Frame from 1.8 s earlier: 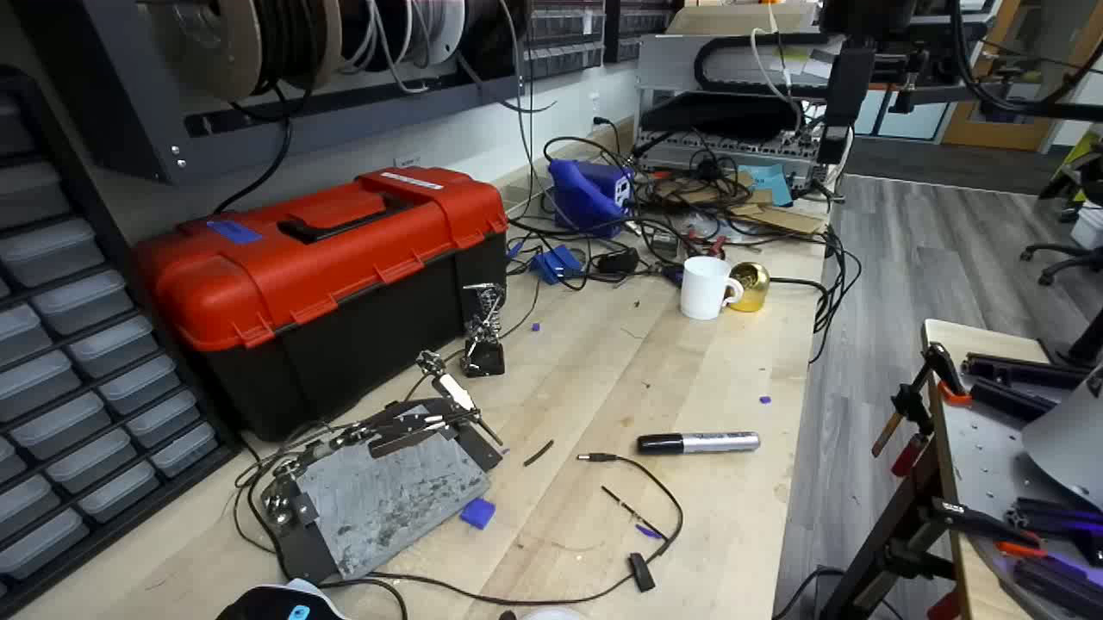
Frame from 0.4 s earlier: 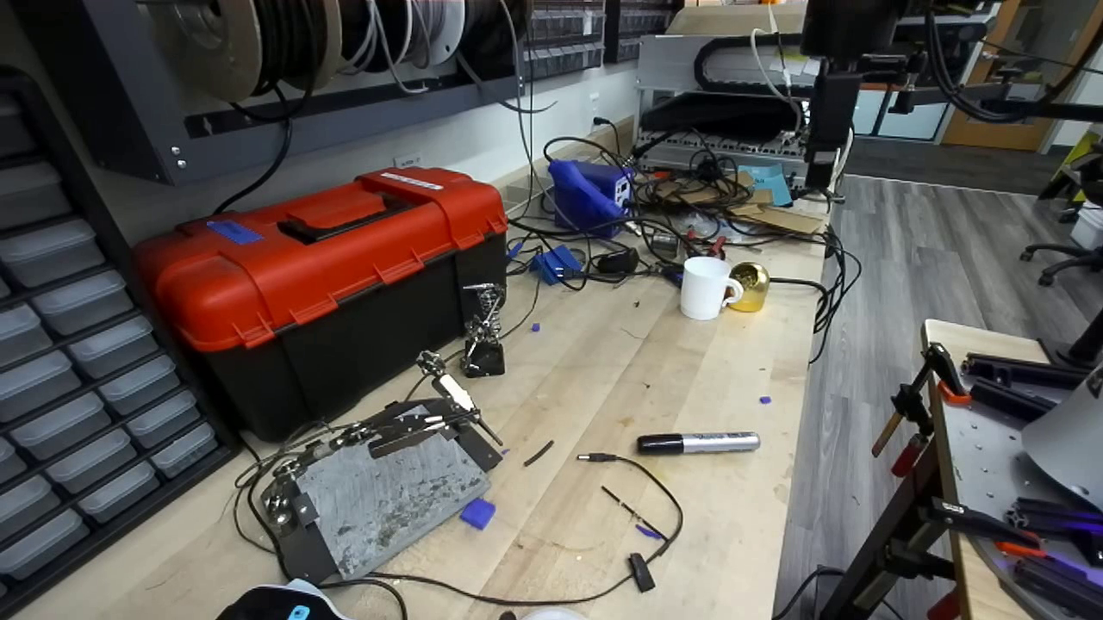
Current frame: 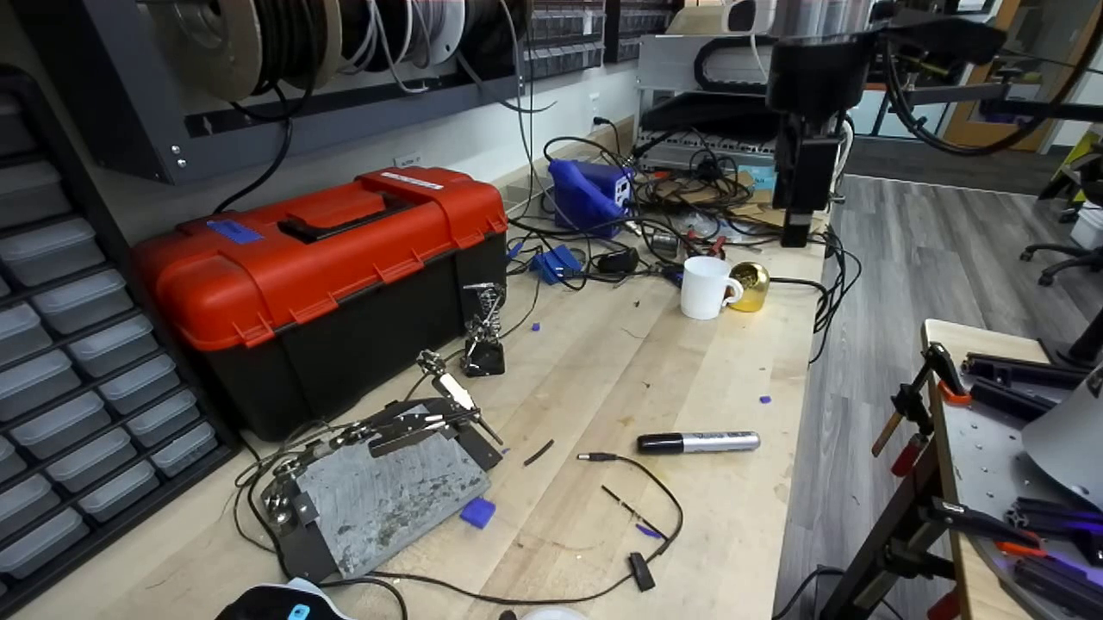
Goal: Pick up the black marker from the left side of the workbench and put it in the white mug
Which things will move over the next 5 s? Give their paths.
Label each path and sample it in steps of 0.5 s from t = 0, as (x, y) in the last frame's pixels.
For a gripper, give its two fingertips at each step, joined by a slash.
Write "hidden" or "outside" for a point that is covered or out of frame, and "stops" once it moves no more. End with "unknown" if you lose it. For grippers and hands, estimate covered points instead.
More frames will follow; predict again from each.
black-capped marker: (698, 443) (698, 443) (698, 443) (698, 443) (698, 443) (698, 443) (698, 443) (698, 443) (695, 436) (706, 373) (721, 291)
gripper: (781, 206)/(791, 241) (744, 275)/(756, 320) (721, 337)/(734, 390) (705, 365)/(718, 424) (681, 373)/(693, 433) (665, 395)/(678, 453) (666, 411)/(682, 466) (669, 433)/(678, 458) (671, 439)/(675, 450) (667, 385)/(670, 395) (687, 286)/(687, 295)

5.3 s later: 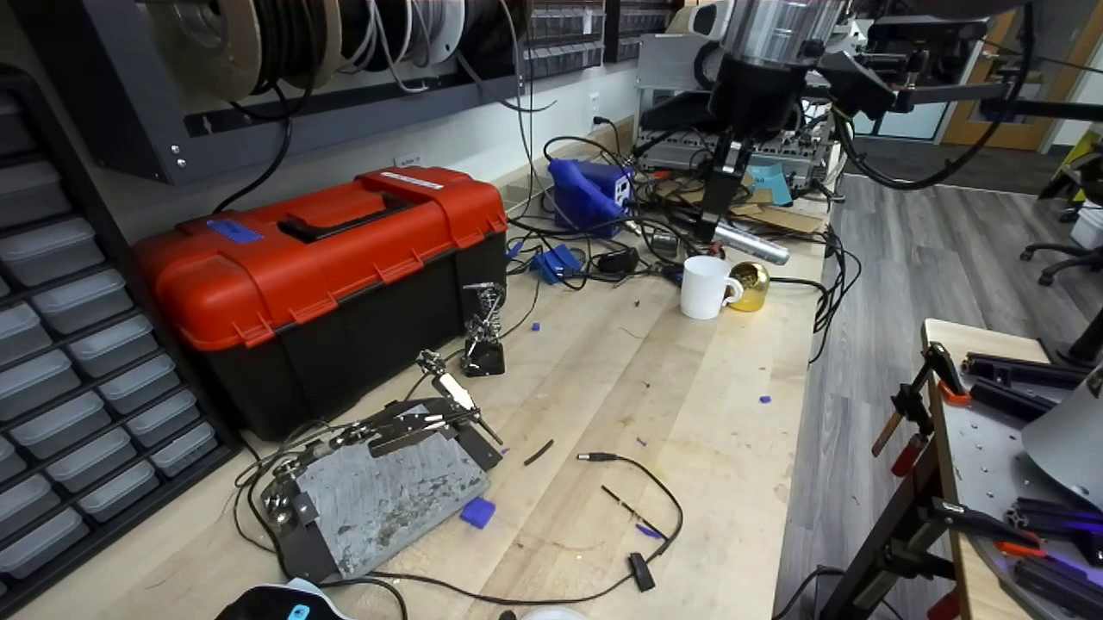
black-capped marker: (731, 236) (723, 186) (702, 171) (681, 187) (674, 199) (679, 210) (704, 219) (715, 222) (713, 222) (711, 220) (701, 212)
gripper: (703, 229)/(701, 236) (705, 174)/(701, 179) (683, 157)/(678, 161) (665, 184)/(660, 187) (662, 192)/(655, 195) (666, 204)/(659, 206) (695, 210)/(687, 213) (705, 203)/(697, 206) (703, 206)/(694, 209) (703, 203)/(694, 206) (693, 195)/(685, 197)

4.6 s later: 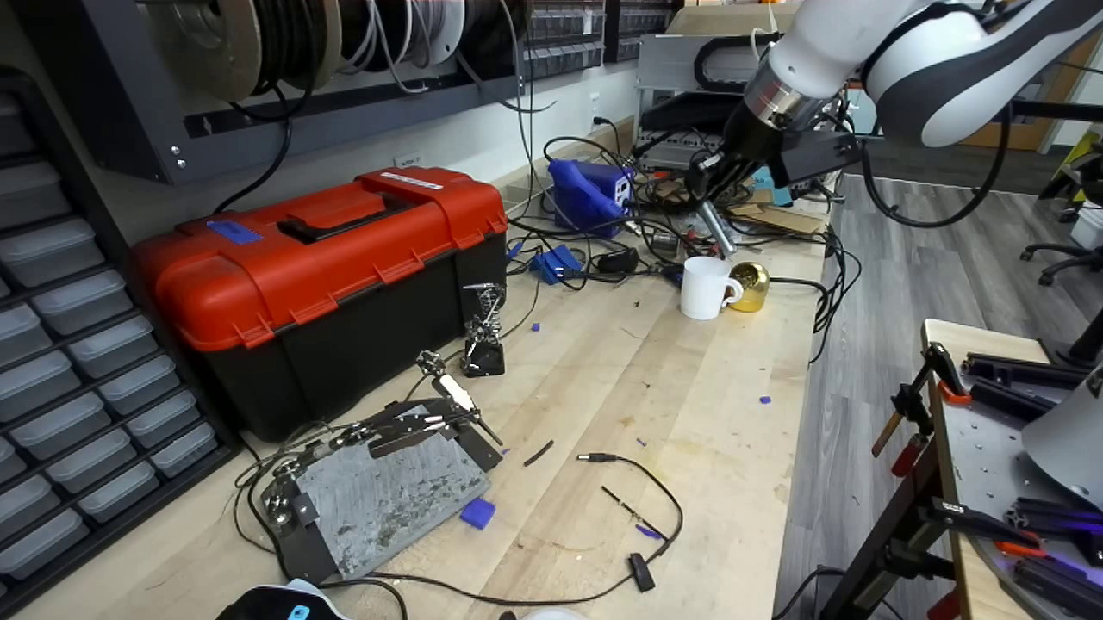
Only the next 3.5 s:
black-capped marker: (710, 219) (699, 211) (694, 216) (689, 223) (686, 230) (686, 245) (689, 260) (693, 267)
gripper: (702, 202)/(694, 204) (690, 193)/(681, 196) (683, 196)/(675, 199) (682, 208)/(674, 211) (680, 213)/(671, 217) (680, 224)/(672, 227) (696, 228)/(667, 238) (711, 233)/(671, 248)

